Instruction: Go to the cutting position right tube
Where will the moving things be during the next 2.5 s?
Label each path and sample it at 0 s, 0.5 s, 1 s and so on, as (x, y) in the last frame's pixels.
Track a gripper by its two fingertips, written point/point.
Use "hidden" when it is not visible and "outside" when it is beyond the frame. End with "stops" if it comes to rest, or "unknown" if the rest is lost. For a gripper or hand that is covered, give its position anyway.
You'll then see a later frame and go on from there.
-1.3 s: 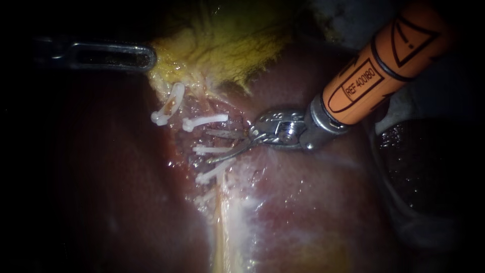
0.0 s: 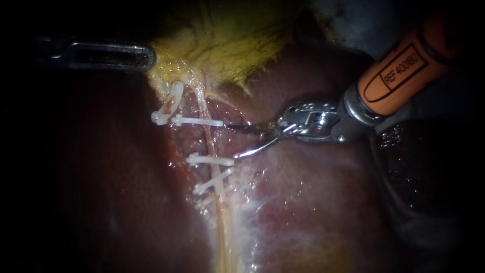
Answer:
right gripper: (225, 125)/(235, 156) (212, 131)/(218, 158) (199, 134)/(205, 160) (184, 138)/(194, 161) (173, 140)/(186, 161) (167, 139)/(183, 159)

